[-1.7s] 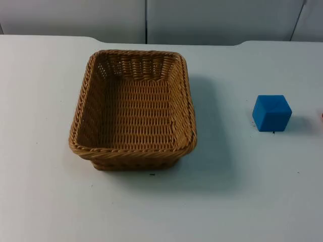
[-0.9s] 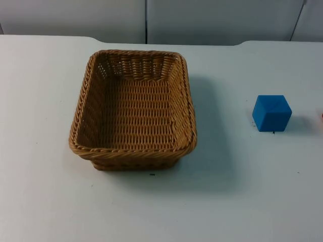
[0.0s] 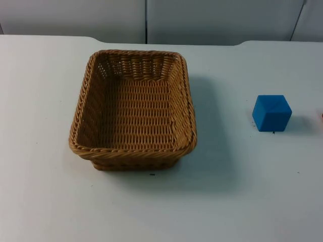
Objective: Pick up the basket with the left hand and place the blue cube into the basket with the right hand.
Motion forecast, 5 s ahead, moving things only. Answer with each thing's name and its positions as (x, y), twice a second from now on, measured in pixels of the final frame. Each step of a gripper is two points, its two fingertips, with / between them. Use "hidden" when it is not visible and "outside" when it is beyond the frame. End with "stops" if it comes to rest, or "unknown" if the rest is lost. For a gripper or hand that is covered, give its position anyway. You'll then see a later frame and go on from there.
brown wicker basket: (134, 108) (134, 108) (134, 108) (134, 108) (134, 108) (134, 108) (134, 108) (135, 109) (136, 112) (139, 80) (141, 48)
left gripper: outside outside outside outside outside (64, 92)/(108, 86) (77, 108)/(116, 103) (87, 113)/(113, 112) (95, 111)/(106, 111) (92, 83)/(104, 81) (88, 54)/(102, 52)

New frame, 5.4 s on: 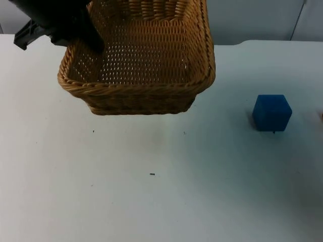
right gripper: outside (300, 19)/(322, 13) (277, 60)/(315, 54) (254, 102)/(306, 96) (247, 114)/(298, 109) (248, 116)/(287, 112) (252, 114)/(283, 110) (254, 112)/(285, 108) outside outside outside

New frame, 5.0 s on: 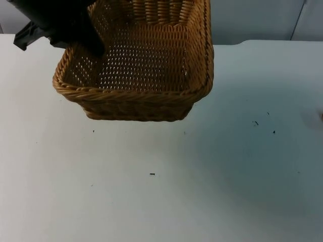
brown wicker basket: (138, 52) (140, 57) (142, 60) (141, 60) (141, 60) (141, 60) (140, 62) (140, 62) (140, 63) (139, 67) (138, 77)
blue cube: hidden (165, 13) (166, 26) (166, 39) (162, 49) (161, 50) (159, 54) (159, 54) (159, 53) (158, 56) (156, 66)
left gripper: (87, 55)/(101, 53) (90, 59)/(103, 57) (91, 62)/(105, 60) (91, 62)/(104, 59) (91, 62)/(104, 59) (91, 62)/(104, 60) (90, 63)/(103, 60) (90, 63)/(103, 61) (90, 63)/(103, 61) (90, 66)/(103, 65) (90, 75)/(103, 75)
right gripper: outside (147, 15)/(177, 5) (147, 27)/(179, 14) (147, 41)/(179, 31) (145, 52)/(176, 43) (143, 53)/(177, 43) (139, 54)/(179, 43) (136, 53)/(181, 41) (132, 50)/(182, 37) (129, 48)/(183, 34) outside

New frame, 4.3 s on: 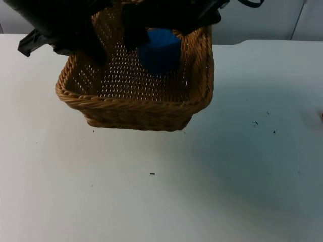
brown wicker basket: (140, 63) (139, 73) (137, 82) (139, 92) (142, 102) (145, 109) stops
blue cube: (159, 52) (157, 62) (154, 73) (155, 83) (157, 93) (158, 99) (159, 100) stops
left gripper: (90, 63)/(103, 61) (90, 72)/(103, 71) (90, 81)/(102, 80) (93, 91)/(104, 91) (98, 102)/(108, 101) (98, 110)/(119, 103) (86, 82)/(124, 63) (76, 34)/(114, 11) outside outside outside

